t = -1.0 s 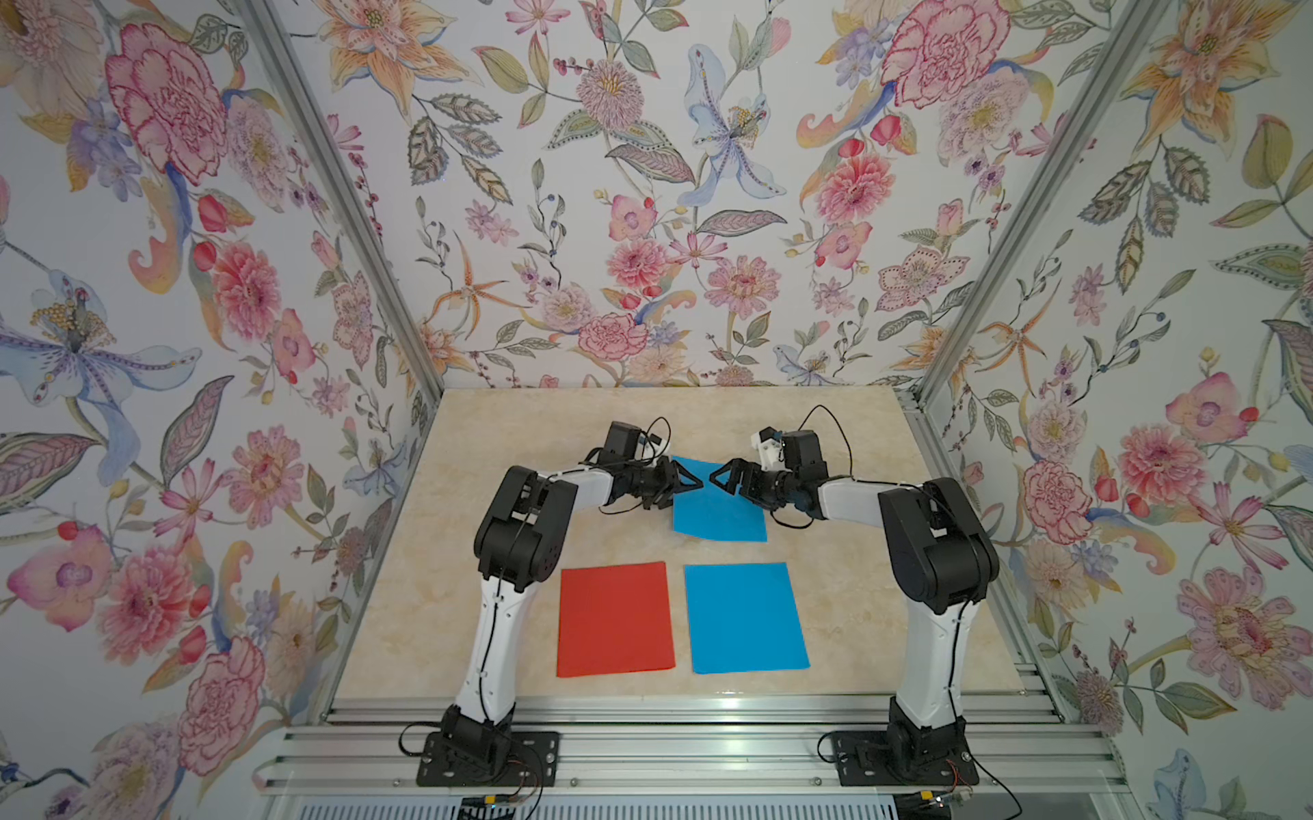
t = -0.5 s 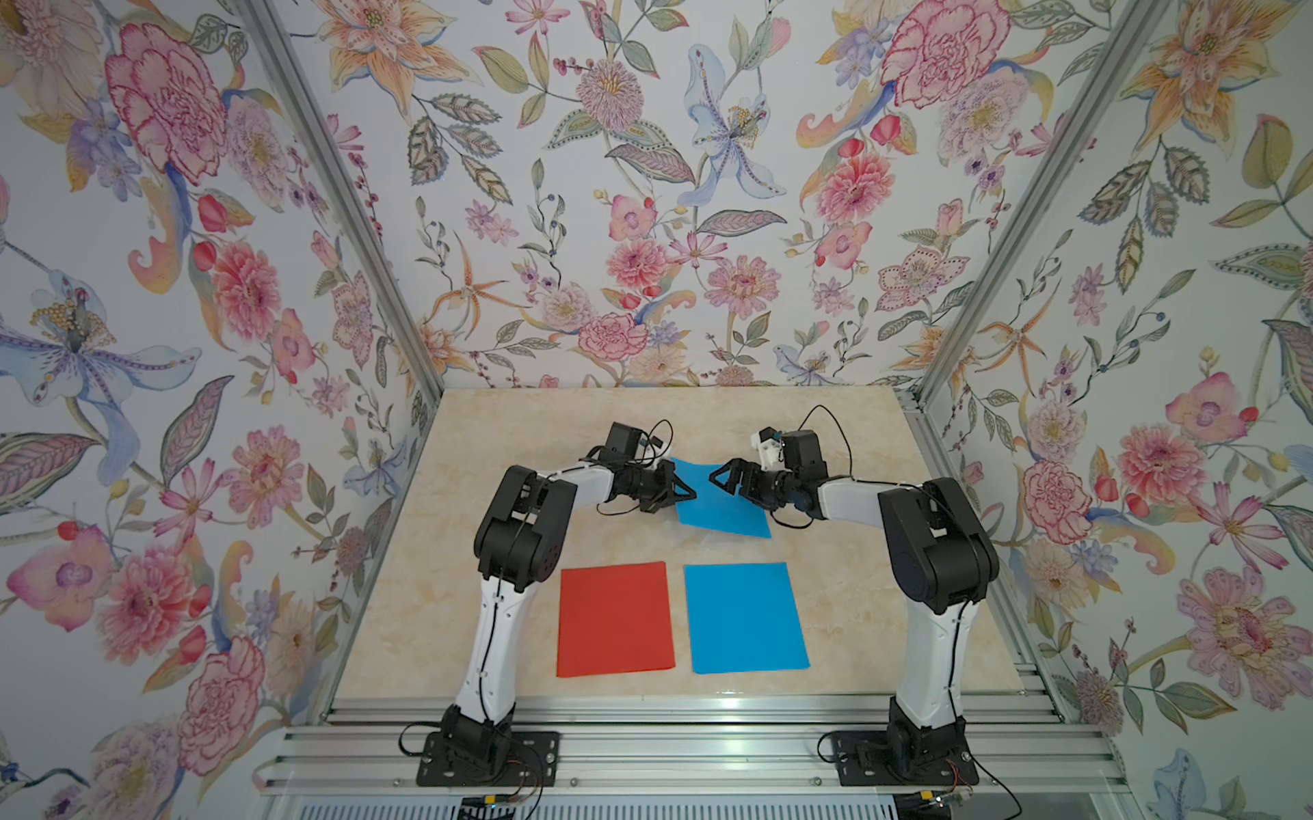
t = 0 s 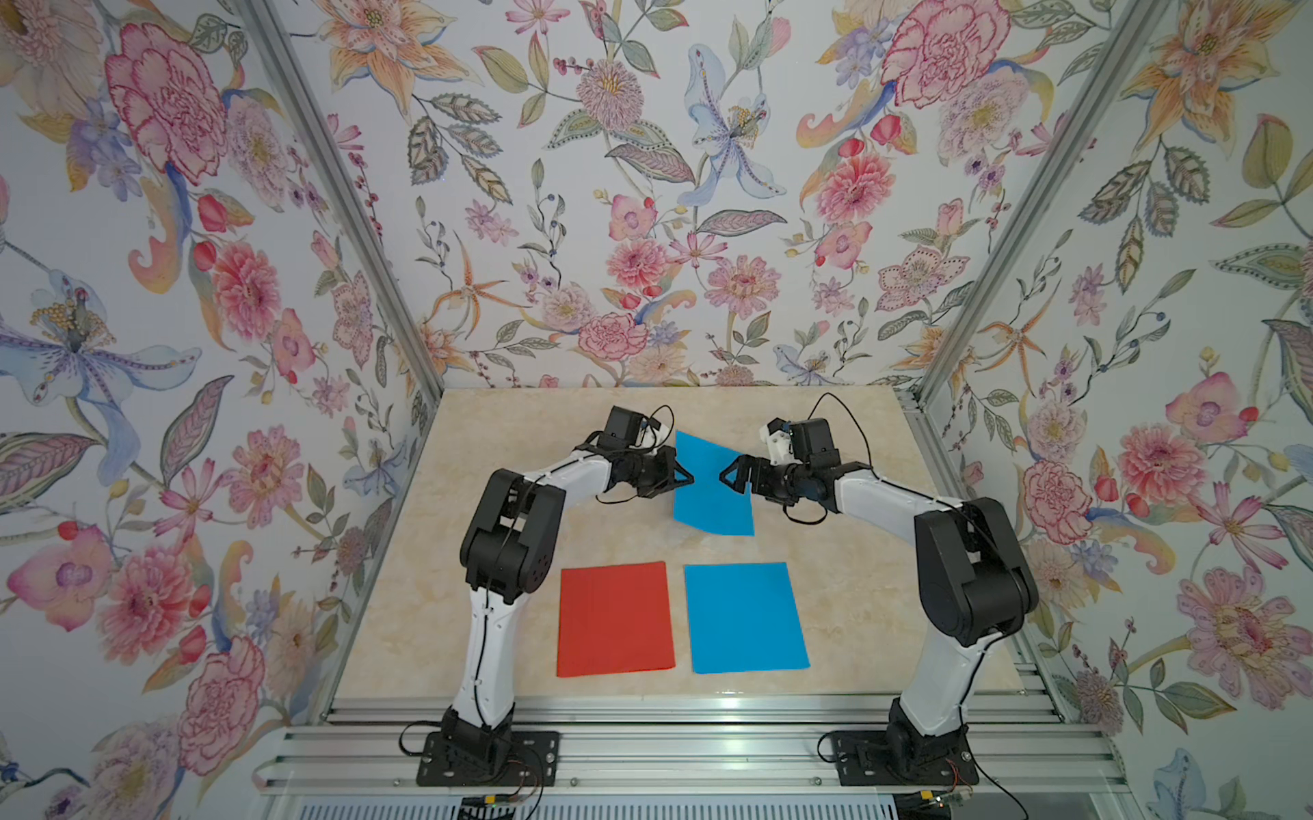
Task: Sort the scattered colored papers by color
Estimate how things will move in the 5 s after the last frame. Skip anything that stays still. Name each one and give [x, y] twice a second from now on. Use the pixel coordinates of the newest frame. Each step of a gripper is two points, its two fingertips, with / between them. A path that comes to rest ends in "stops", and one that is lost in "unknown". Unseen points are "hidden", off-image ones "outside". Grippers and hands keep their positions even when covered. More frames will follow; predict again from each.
blue paper sheet: [712, 488] [777, 502] [792, 568] [783, 603] [768, 617] [759, 615] [754, 615] stops
robot's left gripper: [695, 480]/[695, 480] [780, 499]/[780, 499] [781, 563]/[781, 563] [760, 600]/[760, 600] [738, 611]/[738, 611] [731, 609]/[731, 609] [726, 608]/[726, 608] [725, 607]/[725, 607] [723, 608]/[723, 608] [694, 605]/[732, 603] [558, 504]/[611, 510]
robot's right gripper: [721, 476]/[756, 487] [791, 480]/[835, 490] [798, 498]/[842, 509] [783, 528]/[825, 540] [767, 551]/[808, 563] [757, 560]/[797, 570] [754, 563]/[795, 573] [744, 574]/[785, 583] [743, 579]/[784, 588] [743, 579]/[785, 588] [751, 575]/[796, 584]

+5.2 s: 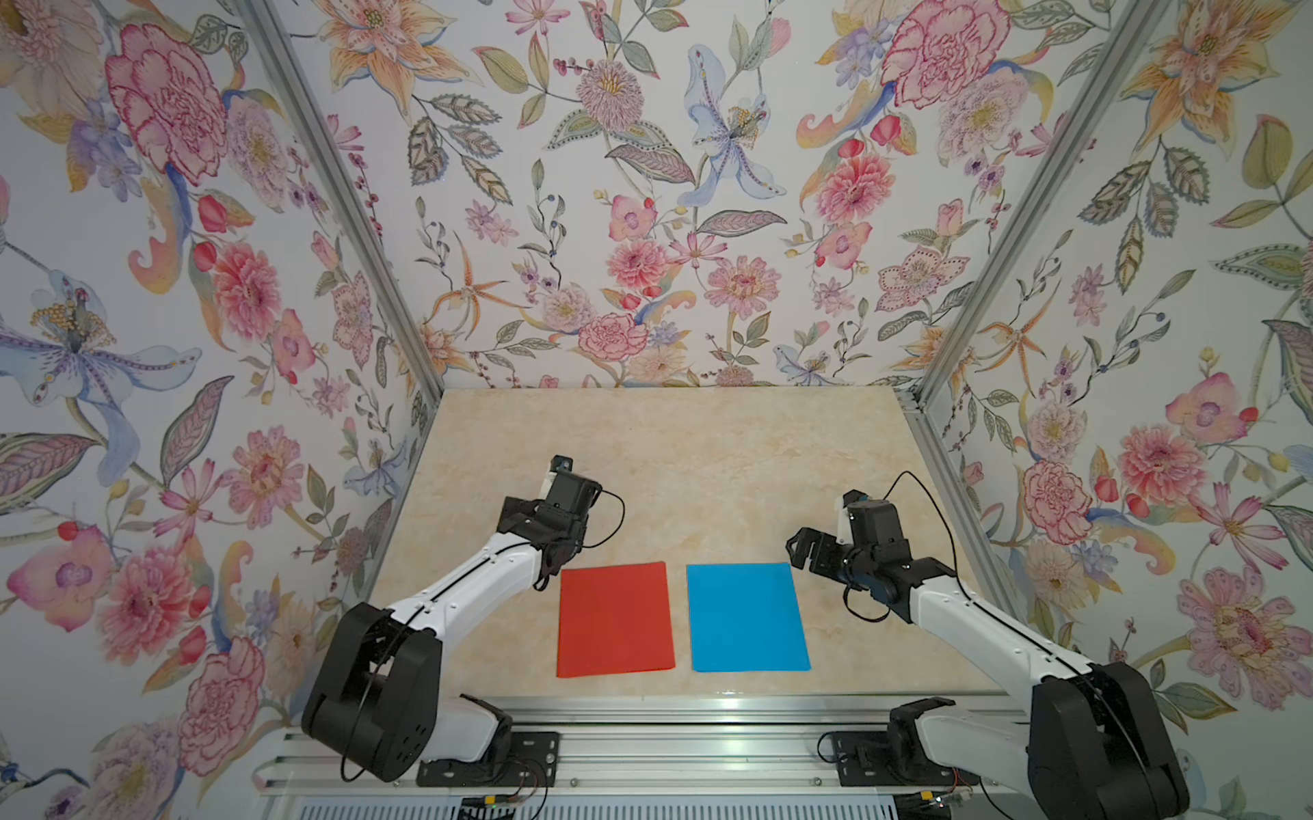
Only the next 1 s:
robot's left gripper: [513, 511]/[563, 522] [475, 506]/[526, 505] [493, 512]/[542, 517]
robot's right gripper: [788, 545]/[833, 560] [823, 513]/[870, 526] [842, 530]/[895, 532]

